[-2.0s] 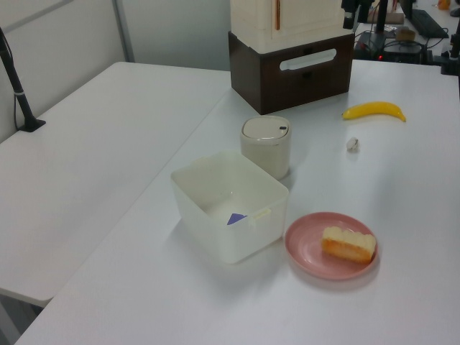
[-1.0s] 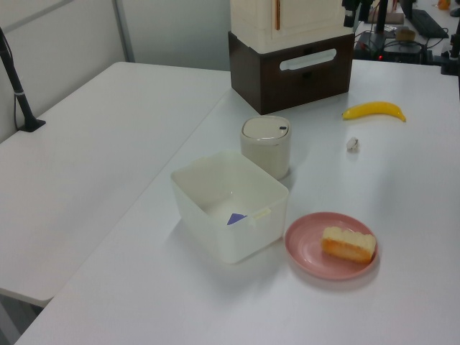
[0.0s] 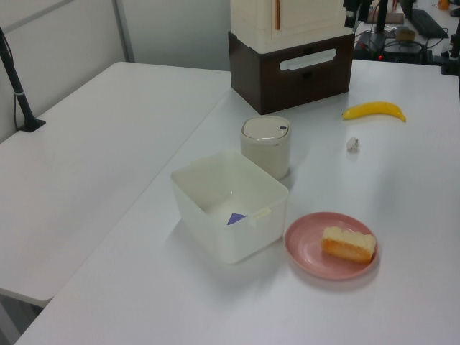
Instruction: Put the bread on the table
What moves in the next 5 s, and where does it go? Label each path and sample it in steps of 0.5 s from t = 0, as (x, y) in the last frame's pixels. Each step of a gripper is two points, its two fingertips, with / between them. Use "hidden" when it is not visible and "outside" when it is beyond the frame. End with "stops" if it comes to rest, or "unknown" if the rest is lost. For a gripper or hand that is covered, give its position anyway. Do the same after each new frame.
bread loaf: (349, 245) (349, 245) (349, 245) (349, 245) (349, 245) (349, 245) (349, 245) (349, 245) (349, 245) (349, 245) (341, 234)
gripper: (362, 21)/(350, 28) (366, 22)/(354, 30) (367, 23)/(356, 31) (366, 37)/(359, 47) (357, 64)/(354, 77) (343, 120)/(343, 141) (343, 142)/(347, 165) (334, 174)/(341, 200) (338, 203)/(347, 233) (342, 226)/(352, 254) (345, 239)/(347, 247)

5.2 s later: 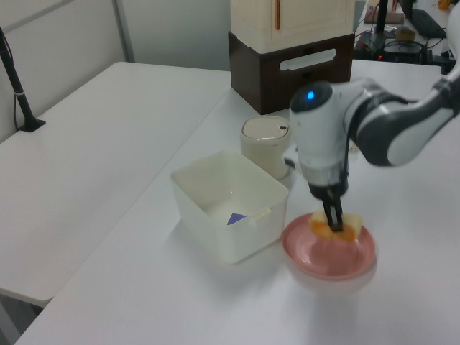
bread loaf: (336, 226) (327, 180) (327, 162) (329, 167) (328, 179) stops
gripper: (338, 226)/(339, 232) (327, 178)/(327, 181) (328, 158)/(327, 161) (333, 150)/(328, 165) (332, 130)/(323, 153) (347, 63)/(331, 81) (357, 38)/(343, 52) (376, 8)/(363, 19) (380, 4)/(369, 14) outside/(376, 5) (382, 0)/(368, 10)

